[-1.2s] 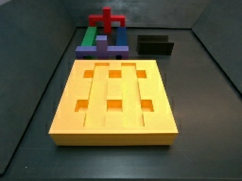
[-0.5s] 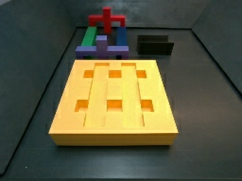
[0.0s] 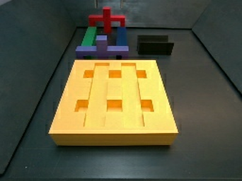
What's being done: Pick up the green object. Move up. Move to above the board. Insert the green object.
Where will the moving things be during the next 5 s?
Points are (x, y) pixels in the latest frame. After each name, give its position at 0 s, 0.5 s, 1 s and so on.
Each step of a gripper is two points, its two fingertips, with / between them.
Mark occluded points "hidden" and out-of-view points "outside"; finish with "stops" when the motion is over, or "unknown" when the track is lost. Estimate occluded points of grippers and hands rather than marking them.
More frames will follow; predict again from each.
green rectangular bar: (89, 41) (89, 41) (88, 41) (87, 41) (87, 40) (87, 39) (86, 38) (83, 26) (77, 8) hidden hidden
robot gripper: (96, 8)/(122, 8) (78, 29)/(102, 29) (79, 34)/(99, 34) (81, 39)/(95, 40) (81, 42)/(94, 43) (81, 41)/(94, 41) (81, 39)/(93, 40) outside outside outside outside

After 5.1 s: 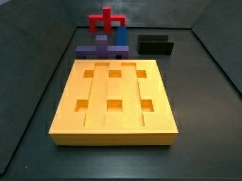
green rectangular bar: hidden hidden hidden (125, 8) (116, 39) (104, 61) (101, 74) (97, 82) (96, 86) stops
robot gripper: outside outside outside (109, 5)/(142, 6) (103, 37)/(130, 37) (93, 59)/(115, 60) (90, 71)/(111, 72) (87, 80)/(107, 81) (86, 84)/(106, 84) stops

